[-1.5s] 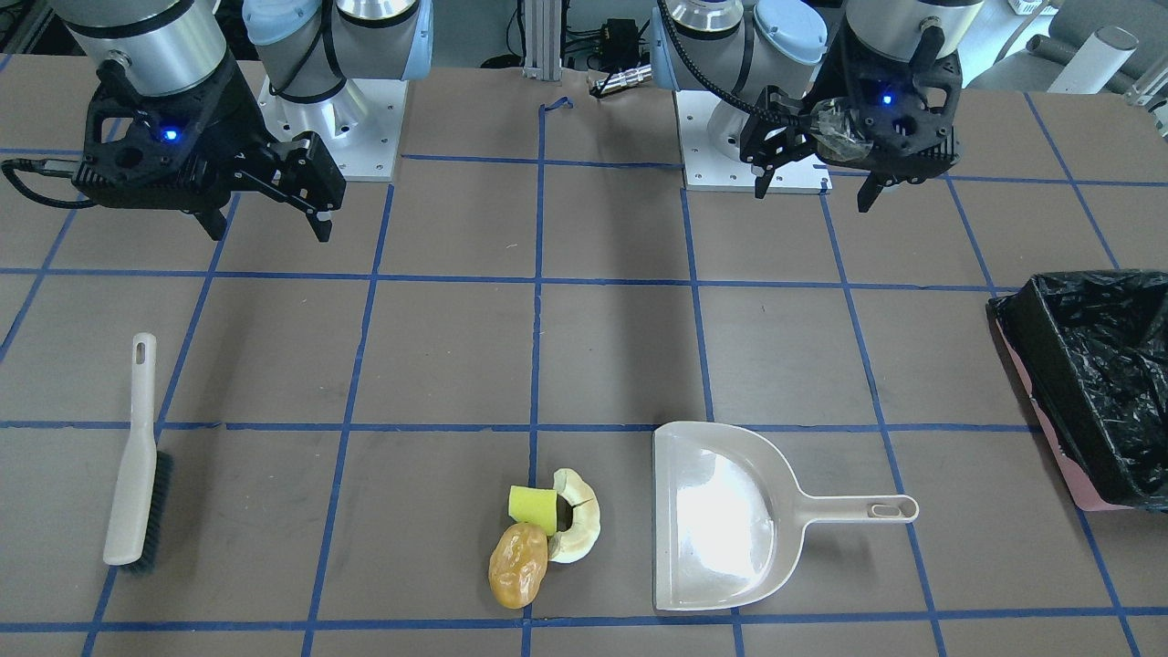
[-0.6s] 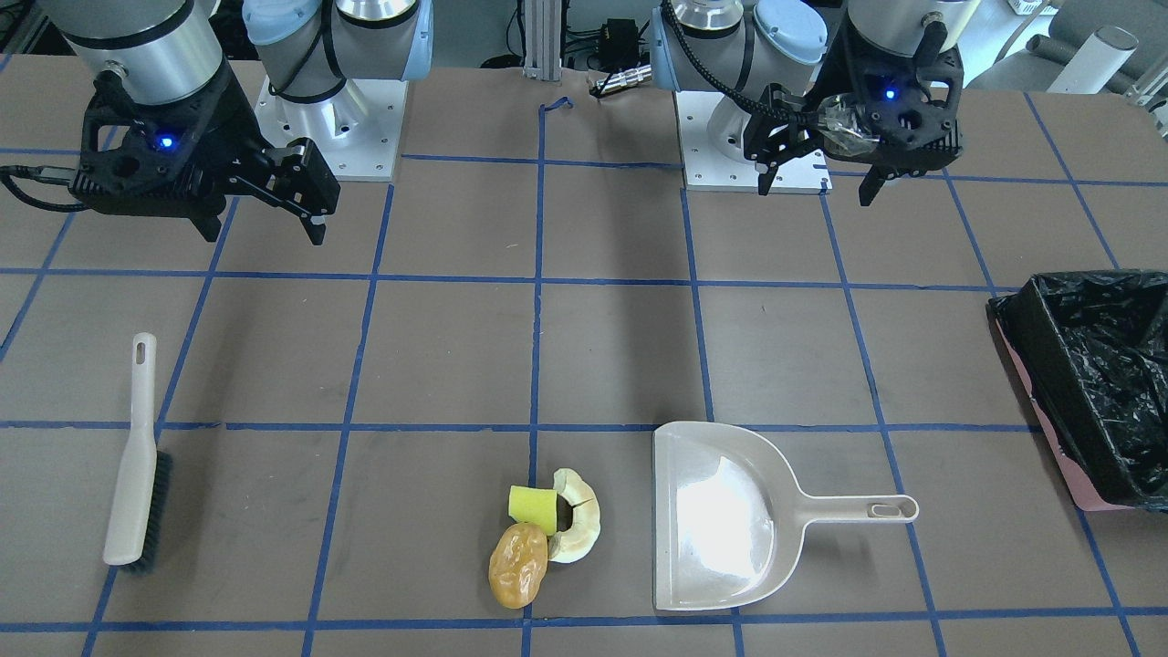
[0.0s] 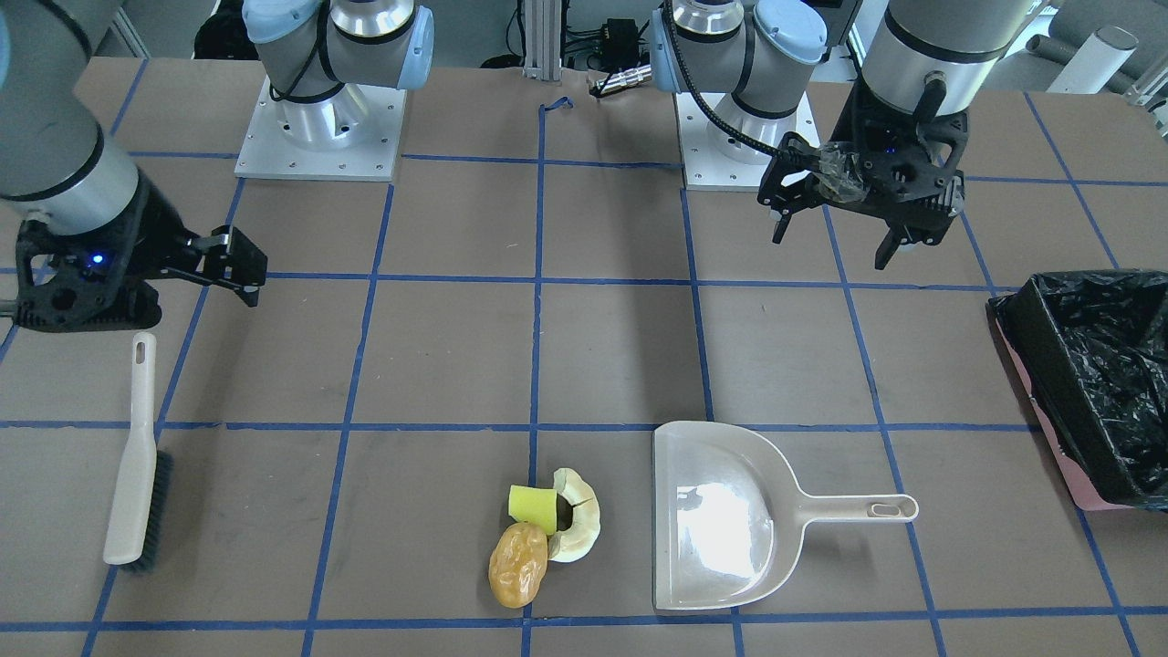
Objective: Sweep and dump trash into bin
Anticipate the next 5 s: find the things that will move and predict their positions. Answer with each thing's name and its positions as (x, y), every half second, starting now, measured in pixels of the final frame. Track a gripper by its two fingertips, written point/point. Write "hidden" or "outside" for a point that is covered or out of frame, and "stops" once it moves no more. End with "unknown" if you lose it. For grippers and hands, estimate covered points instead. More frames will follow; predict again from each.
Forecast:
white hand brush: (137, 456) (137, 456) (137, 456) (137, 456) (144, 454) (152, 452) (194, 453) (281, 459) (360, 467) (433, 474) (453, 473)
robot's left gripper: (871, 265)/(779, 242) (883, 358)/(807, 310) (882, 431)/(838, 364) (868, 494)/(852, 421) (878, 508)/(863, 434) (877, 523)/(862, 450) (878, 544)/(863, 470) (874, 542)/(860, 471) (865, 523)/(858, 490) stops
robot's right gripper: (257, 298)/(164, 303) (183, 336)/(95, 350) (177, 367)/(99, 387) (185, 373)/(115, 394) (173, 376)/(127, 389) (164, 378)/(142, 383) (200, 380)/(177, 383) (306, 386)/(283, 385) (399, 377)/(378, 376) (442, 399)/(421, 399) (463, 408)/(442, 408)

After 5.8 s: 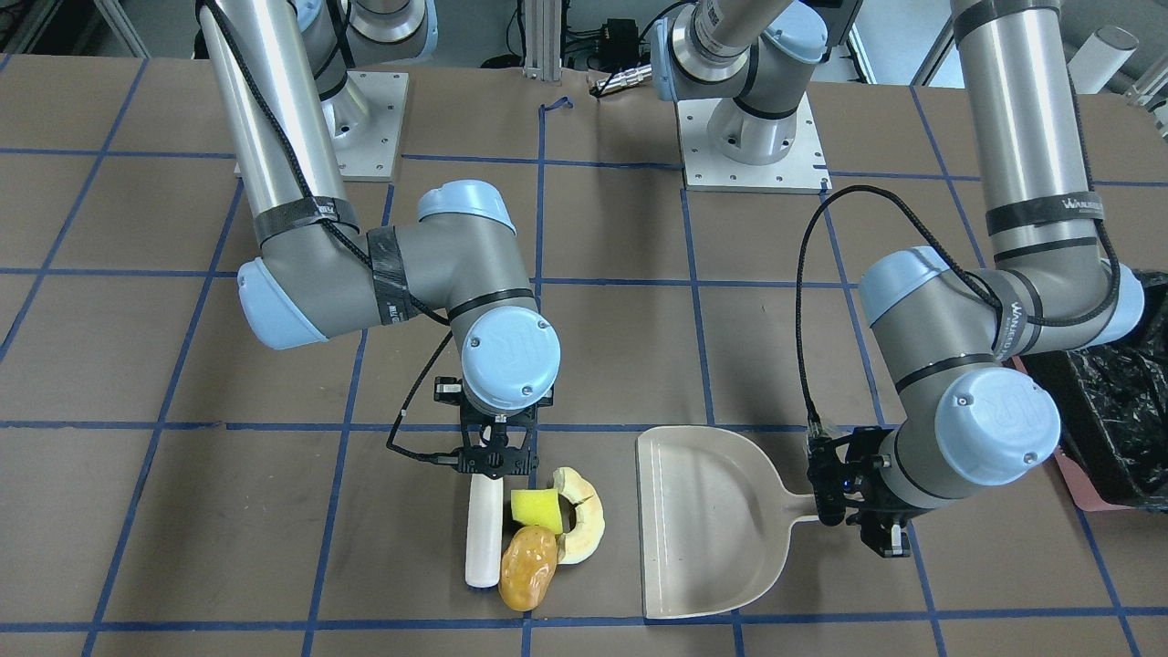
white hand brush: (487, 471) (518, 468) (548, 466) (580, 468) (617, 468) (655, 468) (681, 464) (673, 454) (624, 436) (454, 445) (274, 456)
yellow-green sponge: (537, 509) (562, 508) (587, 506) (621, 507) (658, 506) (694, 505) (716, 503) (706, 501) (671, 500) stops
brown potato-shaped bread roll: (527, 568) (554, 571) (581, 574) (614, 576) (651, 573) (690, 567) (710, 563) stops
pale curved peel: (580, 515) (602, 511) (623, 508) (657, 509) (691, 508) (723, 506) (740, 505) stops
robot's right gripper: (502, 398)/(482, 397) (529, 400)/(509, 399) (558, 397)/(539, 396) (592, 400)/(572, 398) (627, 402)/(608, 401) (665, 403)/(646, 402) (703, 388)/(684, 388) (679, 378)/(659, 378) (627, 355)/(607, 355) (498, 357)/(476, 356) (314, 371)/(290, 370)

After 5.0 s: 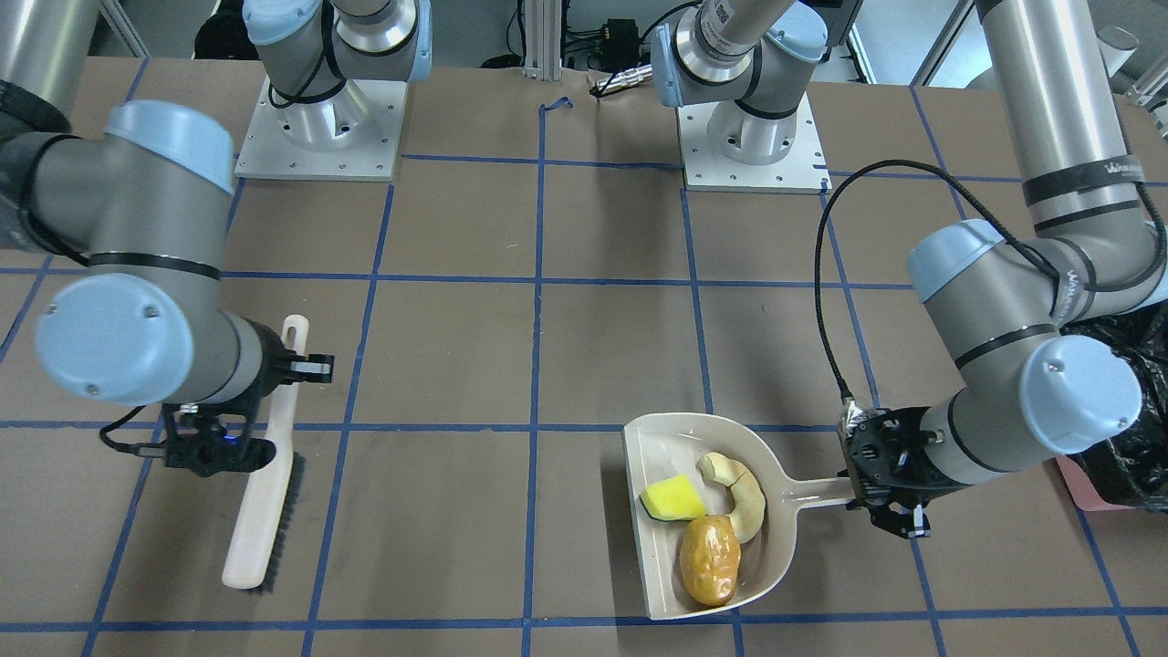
white hand brush: (270, 456) (160, 469) (143, 471) (139, 471) (135, 467) (133, 462) stops
white dustpan: (745, 513) (822, 462) (940, 393) (1064, 322) (1133, 305) (1163, 316) (1165, 325) (1166, 337) (1166, 351) stops
yellow-green sponge: (673, 496) (751, 449) (871, 381) (997, 310) (1081, 293) (1132, 304) (1155, 314) hidden hidden hidden hidden
brown potato-shaped bread roll: (708, 558) (787, 511) (905, 437) (1028, 360) (1103, 340) (1145, 350) (1160, 361) (1166, 366) (1166, 368) (1162, 365) (1156, 360)
pale curved peel: (737, 496) (810, 449) (925, 383) (1047, 315) (1124, 296) (1164, 301) hidden hidden hidden hidden hidden
robot's left gripper: (850, 505)/(843, 479) (923, 466)/(915, 440) (1054, 401)/(1046, 376) outside outside outside outside outside outside outside outside
robot's right gripper: (311, 371)/(287, 370) (195, 386)/(171, 387) (171, 401)/(148, 402) (168, 397)/(146, 398) (170, 389)/(148, 388) (169, 385)/(147, 385) (170, 386)/(147, 385) (175, 387)/(142, 387) (174, 390)/(135, 390) (136, 393)/(74, 391) (100, 341)/outside

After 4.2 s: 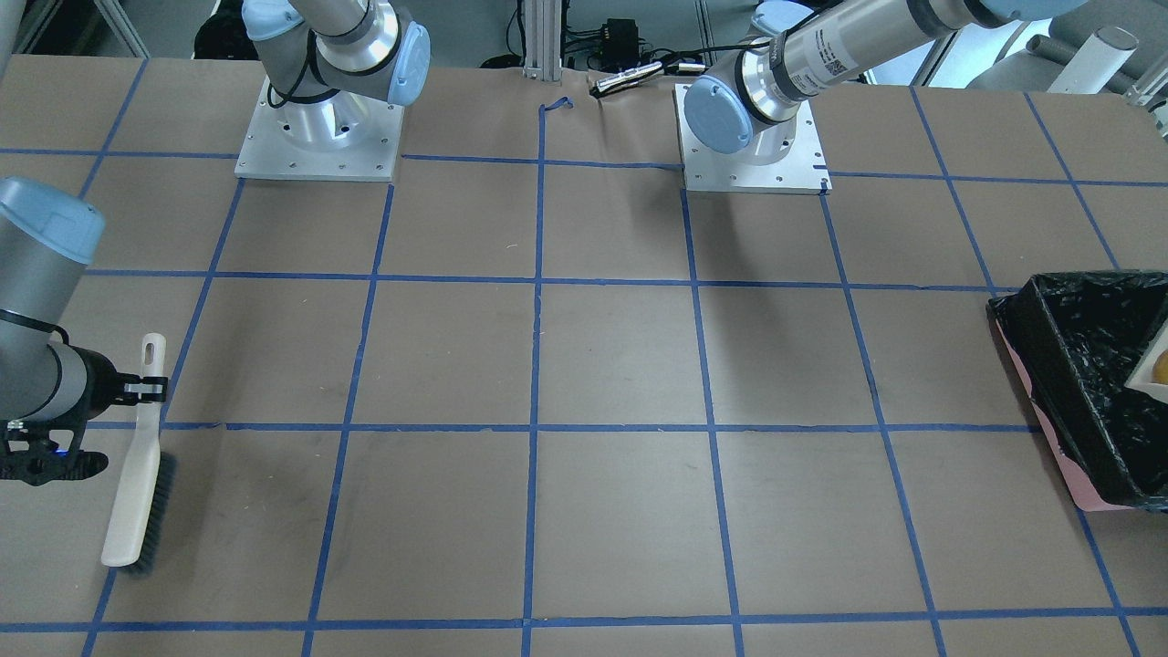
white dustpan: (1166, 356) (1166, 358) (1166, 360) (1166, 361) (1165, 358) (1165, 356) (1162, 346) (1149, 342) (1118, 371) (1035, 420) (924, 479)
yellow-green sponge: hidden hidden hidden (1146, 318) (1127, 331) (1109, 343) (1099, 350) (1099, 350) hidden hidden hidden
brown potato-shaped bread roll: (1166, 369) (1160, 363) (1154, 358) (1144, 354) (1116, 354) (1089, 354) (1073, 354) (1073, 354) hidden hidden hidden
robot's left gripper: outside outside outside outside outside outside outside outside outside outside (1022, 514)/(1018, 486)
robot's right gripper: (163, 394)/(122, 394) (126, 385)/(45, 382) (114, 320)/(10, 313) (255, 271)/(151, 262) (311, 240)/(207, 235) (326, 221)/(225, 218) (337, 211)/(239, 211) stops

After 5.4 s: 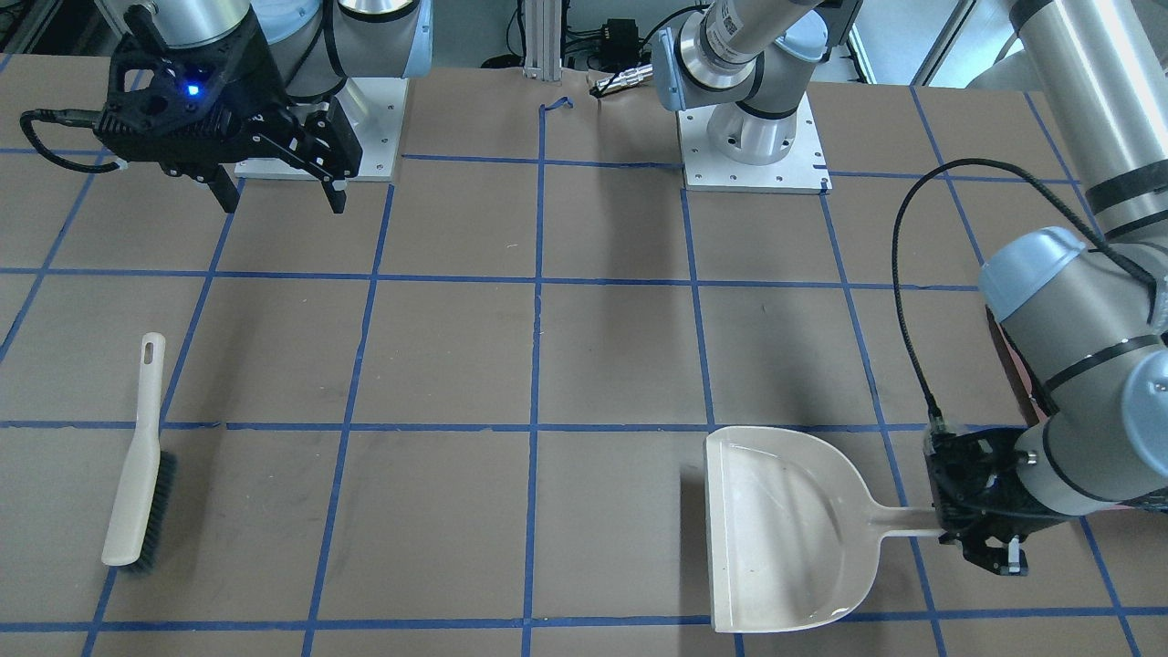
white dustpan: (829, 529) (810, 531) (791, 534) stops
robot's left gripper: (945, 539)/(939, 511) (900, 557)/(895, 529) (891, 555)/(887, 528) (880, 547)/(876, 520) (887, 552)/(880, 511) (886, 536)/(867, 487) (854, 453)/(823, 403) (828, 342)/(781, 298) (828, 265)/(763, 237) (845, 242)/(755, 217) (852, 242)/(760, 226)

